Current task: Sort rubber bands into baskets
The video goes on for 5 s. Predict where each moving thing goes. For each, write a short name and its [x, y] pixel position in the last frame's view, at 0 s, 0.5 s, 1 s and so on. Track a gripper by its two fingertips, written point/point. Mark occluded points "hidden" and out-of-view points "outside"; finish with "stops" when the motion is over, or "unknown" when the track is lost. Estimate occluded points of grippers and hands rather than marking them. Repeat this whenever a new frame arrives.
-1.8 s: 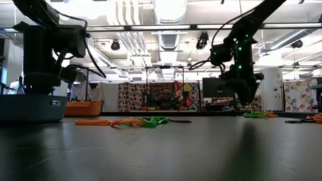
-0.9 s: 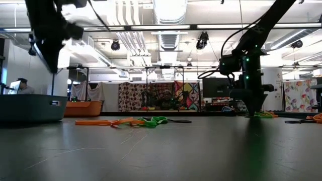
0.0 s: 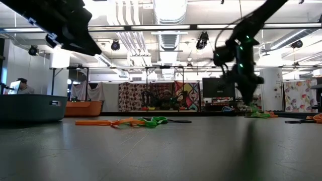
green rubber band: [252, 108] [178, 98] [160, 117] [160, 117] [159, 118] [157, 118] [156, 118] [140, 100] [75, 79] hidden hidden
left gripper: [94, 56]/[102, 52] [100, 57]/[108, 53] [99, 52]/[107, 48] [121, 70]/[129, 66] [143, 87]/[151, 84] [146, 99]/[152, 97] [150, 110]/[153, 109] [139, 98]/[141, 97] [78, 79]/[80, 78] [39, 98]/[41, 97] [38, 107]/[41, 106]
right gripper: [247, 105]/[249, 105] [178, 89]/[180, 90] [157, 112]/[159, 114] [172, 101]/[175, 103] [186, 89]/[190, 93] [192, 94]/[196, 98] [197, 99]/[201, 103] [200, 102]/[204, 105] [200, 101]/[203, 105] [201, 99]/[204, 103] [213, 96]/[217, 99]

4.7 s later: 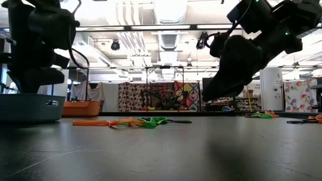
orange rubber band: [317, 118] [317, 118] [317, 118] [317, 118] [317, 118] hidden hidden [242, 83] [147, 74] [122, 100] [120, 114]
left gripper: [34, 110]/[37, 109] [40, 105]/[44, 104] [46, 101]/[50, 99] [90, 64]/[94, 63] [131, 70]/[140, 68] [175, 22]/[165, 14] [181, 20]/[175, 5] [156, 36]/[156, 20] [116, 52]/[116, 41] [105, 66]/[107, 56] [98, 77]/[101, 72]
right gripper: [202, 98]/[205, 102] [221, 94]/[225, 97] [240, 91]/[244, 92] [285, 95]/[294, 96] [317, 109]/[319, 110] [321, 122]/[321, 123] [304, 106]/[305, 107] [239, 77]/[242, 78] [146, 68]/[148, 69] [117, 94]/[120, 96] [118, 103]/[122, 105]

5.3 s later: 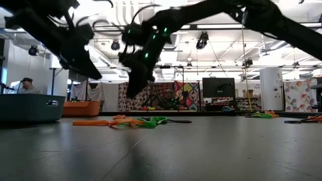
orange rubber band: [119, 118] [119, 118] [119, 118] [119, 118] [119, 118] [118, 113] [106, 93] [88, 91] [82, 104] hidden hidden
left gripper: [98, 79]/[102, 76] [110, 95]/[116, 93] [122, 105]/[129, 104] [121, 111]/[127, 109] [121, 116]/[126, 115] [123, 112]/[126, 111] [108, 90]/[110, 89] [88, 89]/[90, 88] [82, 104]/[84, 104] [81, 109]/[85, 108] [86, 92]/[92, 93]
right gripper: [126, 97]/[131, 99] [145, 69]/[150, 72] [173, 67]/[179, 70] [179, 74]/[187, 78] [183, 79]/[192, 84] [180, 76]/[190, 83] [180, 75]/[188, 83] [180, 74]/[187, 82] [184, 72]/[189, 81] [190, 76]/[194, 84] [189, 76]/[194, 85]

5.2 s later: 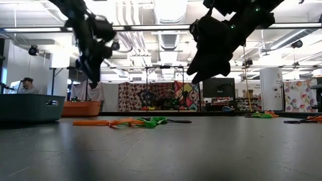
orange rubber band: [91, 123] [91, 123] [92, 123] [93, 123] [99, 117] [98, 99] [84, 93] hidden hidden hidden hidden
left gripper: [94, 84]/[94, 88] [98, 100]/[101, 98] [99, 114]/[104, 111] [101, 126]/[107, 122] [108, 118]/[111, 116] [105, 98]/[108, 97] [85, 92]/[87, 92] [82, 103]/[84, 103] [80, 110]/[84, 110] [84, 101]/[88, 101] [95, 91]/[98, 93]

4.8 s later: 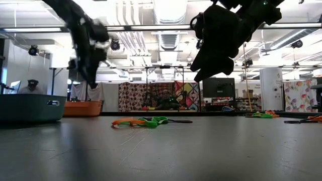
orange rubber band: [123, 122] [123, 122] [123, 122] [120, 113] [113, 90] [106, 75] [94, 91] [84, 104] hidden hidden hidden
left gripper: [91, 87]/[94, 89] [100, 98]/[104, 98] [109, 109]/[115, 107] [114, 108]/[120, 105] [112, 89]/[116, 87] [108, 77]/[110, 76] [94, 92]/[96, 91] [83, 104]/[86, 104] [83, 105]/[88, 104] [90, 95]/[94, 95] [114, 82]/[118, 78]
right gripper: [191, 71]/[195, 81] [188, 69]/[193, 80] [186, 67]/[191, 78] [185, 65]/[190, 77] [185, 65]/[191, 77] [185, 67]/[191, 79] [185, 77]/[192, 89] [185, 85]/[193, 96] [186, 85]/[194, 98] [184, 80]/[192, 94] [170, 64]/[177, 80]

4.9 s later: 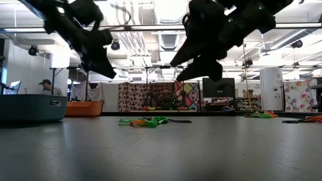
orange rubber band: [138, 122] [139, 122] [140, 122] [129, 111] [112, 93] [99, 89] [90, 93] hidden hidden hidden hidden
green rubber band: [147, 123] [148, 123] [149, 122] [134, 117] [110, 110] [98, 110] [93, 116] stops
green rubber band: [129, 122] [130, 121] [130, 121] [127, 121] [121, 121] stops
left gripper: [112, 79]/[116, 74] [122, 97]/[126, 93] [131, 114]/[135, 112] [126, 108]/[130, 106] [111, 86]/[114, 85] [99, 82]/[101, 81] [88, 89]/[90, 89] [84, 103]/[88, 102] [85, 103]/[89, 103] [96, 81]/[100, 79] [108, 64]/[111, 59]
right gripper: [170, 65]/[177, 81] [169, 63]/[175, 79] [168, 61]/[174, 76] [168, 60]/[173, 76] [168, 61]/[174, 76] [170, 62]/[175, 77] [173, 63]/[178, 78] [174, 63]/[178, 78] [197, 70]/[202, 81] [225, 81]/[233, 83] [236, 90]/[247, 89]

